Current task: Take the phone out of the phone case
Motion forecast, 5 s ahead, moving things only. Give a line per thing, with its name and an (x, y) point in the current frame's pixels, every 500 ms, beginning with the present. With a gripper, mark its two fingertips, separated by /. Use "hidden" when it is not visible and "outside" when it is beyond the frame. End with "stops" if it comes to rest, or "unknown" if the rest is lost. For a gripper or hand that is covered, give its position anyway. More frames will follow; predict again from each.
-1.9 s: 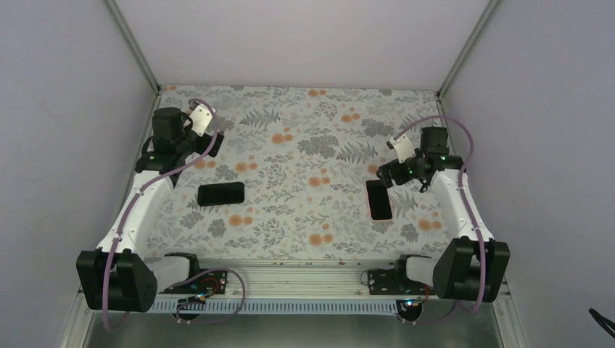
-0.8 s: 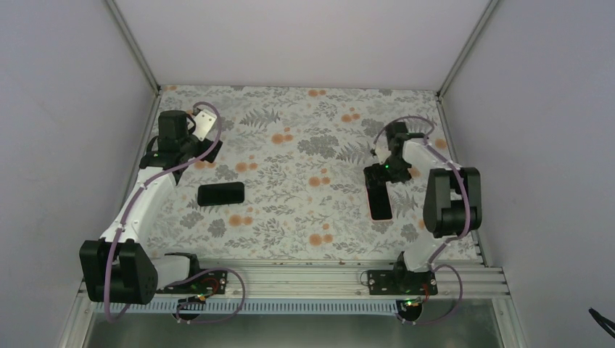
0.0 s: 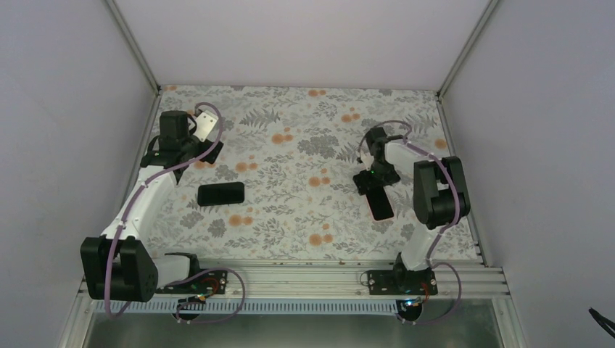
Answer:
black-screen phone with blue edges: (379, 200) (373, 194) (343, 180) (341, 185) (344, 184) (343, 186) (342, 186) (338, 183) (309, 162) (292, 158) (282, 153)
pink phone case: (379, 200) (373, 194) (343, 180) (341, 185) (344, 184) (343, 186) (342, 186) (338, 183) (309, 162) (292, 158) (282, 153)
robot's left gripper: (191, 126)/(219, 142) (192, 128)/(219, 144) (194, 128)/(222, 144) (200, 129)/(226, 146) (201, 131)/(227, 147) (201, 130)/(227, 146) (201, 129)/(227, 146) (219, 128)/(240, 146) (253, 134)/(262, 143) (268, 145)/(273, 146) (269, 148)/(272, 148)
robot's right gripper: (360, 194)/(384, 185) (353, 190)/(370, 178) (324, 181)/(335, 165) (325, 192)/(339, 171) (340, 197)/(355, 177) (343, 201)/(356, 179) (343, 201)/(353, 182) (342, 197)/(353, 179) (313, 176)/(324, 154) (293, 174)/(302, 151) (285, 165)/(295, 143)

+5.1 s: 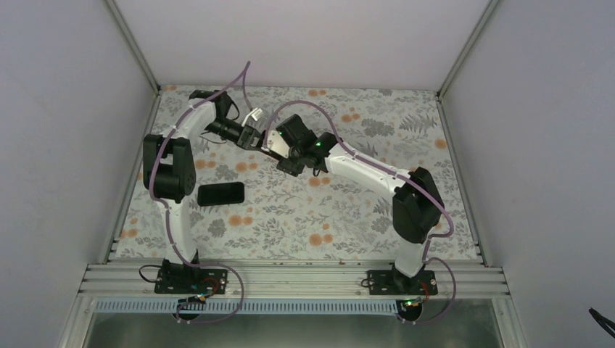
black-screen phone with blue edges: (282, 151) (279, 151) (277, 155) (287, 158) (287, 161) (288, 162) (287, 162) (292, 170) stops
pink phone case: (282, 151) (279, 151) (277, 155) (287, 158) (287, 161) (288, 162) (287, 162) (292, 170) stops
robot's left gripper: (270, 148)/(271, 149) (271, 149)/(271, 149) (269, 155)/(269, 155) (276, 153)/(276, 156) (278, 160)/(278, 162) (279, 161)/(279, 163) (278, 160)/(279, 162) (284, 170)/(284, 172) stops
robot's right gripper: (283, 164)/(293, 142) (281, 164)/(291, 142) (289, 164)/(302, 135) (317, 168)/(323, 140) (316, 174)/(320, 146) (314, 171)/(320, 146) (314, 169)/(322, 144) (316, 147)/(329, 124) (330, 171)/(340, 143) (322, 180)/(330, 153) (321, 178)/(329, 151)

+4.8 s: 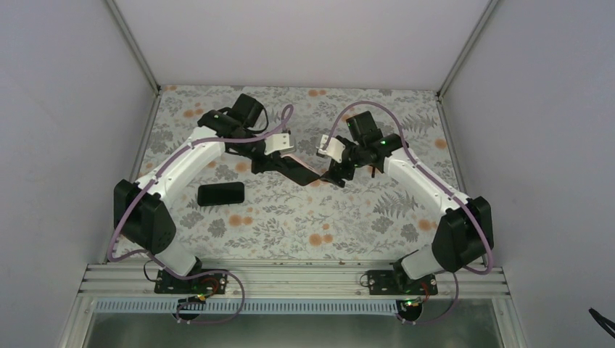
black-screen phone with blue edges: (297, 169) (296, 169) (297, 171) (298, 173) (296, 172) (297, 173) (297, 175) (295, 174) (295, 166) (301, 152) (310, 129)
pink phone case: (297, 169) (296, 169) (297, 171) (298, 173) (296, 172) (297, 173) (297, 175) (295, 174) (295, 166) (301, 152) (310, 129)
robot's left gripper: (288, 167)/(288, 169) (288, 167)/(288, 169) (289, 168)/(289, 171) (289, 169)/(289, 171) (289, 169)/(289, 172) (291, 171)/(291, 173) (289, 173)/(289, 175) (286, 170)/(286, 172) (288, 164)/(289, 166) (282, 115)/(294, 142) (294, 95)/(310, 126)
robot's right gripper: (321, 179)/(329, 153) (321, 178)/(329, 152) (322, 181)/(329, 155) (323, 181)/(331, 154) (322, 178)/(330, 151) (321, 176)/(330, 150) (313, 181)/(318, 155) (305, 179)/(302, 156) (304, 171)/(303, 160) (311, 164)/(311, 162) (312, 137)/(312, 136)

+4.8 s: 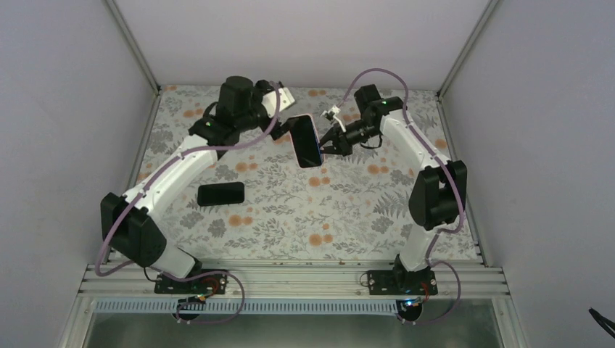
black-screen phone with blue edges: (306, 141) (318, 107) (322, 89) (320, 90) (318, 89) (316, 89) (313, 88) (309, 83) (309, 79) (307, 79) (301, 96)
pink phone case: (306, 141) (318, 107) (322, 89) (320, 90) (318, 89) (316, 89) (314, 88) (310, 83) (311, 79) (317, 80) (332, 93)
robot's left gripper: (281, 90)/(298, 120) (286, 96)/(305, 125) (302, 106)/(319, 132) (306, 99)/(324, 124) (310, 102)/(327, 127) (307, 96)/(327, 120) (302, 92)/(321, 112) (302, 97)/(313, 106) (303, 95)/(307, 98) (303, 90)/(304, 91) (289, 97)/(290, 98)
robot's right gripper: (314, 151)/(314, 150) (323, 104)/(324, 104) (326, 99)/(327, 99) (324, 102)/(325, 102) (323, 101)/(324, 101) (321, 103)/(322, 103) (319, 102)/(320, 102) (312, 99)/(313, 99) (310, 95)/(310, 95) (312, 91)/(313, 90) (345, 97)/(346, 97)

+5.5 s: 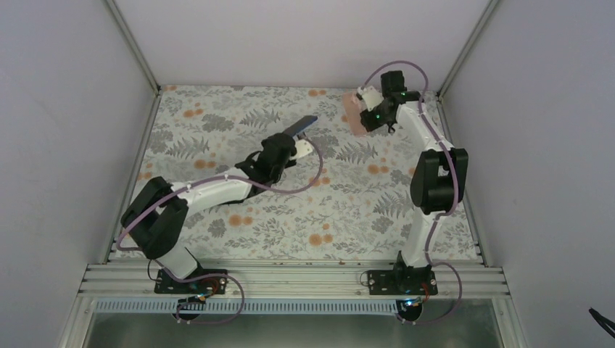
black-screen phone with blue edges: (297, 129) (291, 165) (298, 184) stops
pink phone case: (355, 114) (354, 171) (360, 186) (363, 185) (362, 186) (362, 186) (362, 186) hidden (362, 186) stops
robot's left gripper: (286, 135)/(286, 137) (282, 185)/(282, 186) (289, 185)/(288, 191) (292, 191)/(288, 205) (301, 196)/(291, 222) (281, 153)/(282, 184) (210, 142)/(211, 144) (200, 169)/(200, 169) (202, 173)/(202, 173) (201, 183)/(201, 183) (203, 193)/(203, 193)
robot's right gripper: (363, 122)/(364, 122) (365, 189)/(365, 188) (370, 195)/(371, 195) (372, 191)/(378, 191) (386, 177)/(398, 174) (359, 168)/(370, 155) (298, 187)/(298, 186) (240, 201)/(240, 200) (239, 212)/(239, 211) (240, 209)/(240, 209) (243, 186)/(244, 186)

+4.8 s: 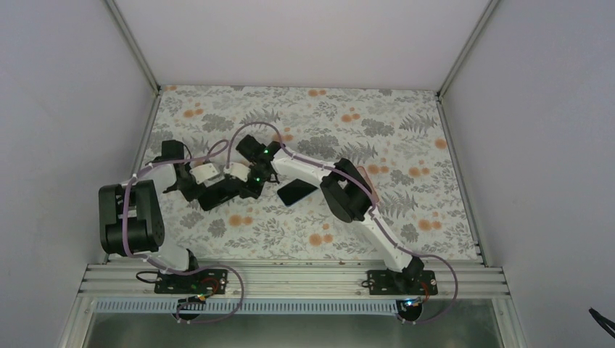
all-black phone: (220, 193) (224, 192) (232, 194) (237, 194) (238, 193) (237, 193) (238, 193) (239, 193) (246, 192) (249, 185) (240, 173)
robot's left gripper: (201, 190)/(201, 190) (209, 201)/(209, 201) (232, 216)/(232, 216) (249, 211)/(249, 211) (216, 153)/(228, 182) (183, 132)/(205, 158) (177, 136)/(201, 160) (182, 138)/(205, 161) (195, 145)/(214, 161) (219, 159)/(227, 159) (225, 159)/(231, 158)
robot's right gripper: (244, 196)/(244, 195) (243, 182)/(243, 182) (250, 184)/(250, 183) (272, 169)/(278, 162) (257, 176)/(270, 158) (232, 205)/(247, 181) (235, 204)/(253, 182) (242, 204)/(254, 185) (256, 206)/(266, 186) (253, 192)/(264, 172) (245, 182)/(256, 161)

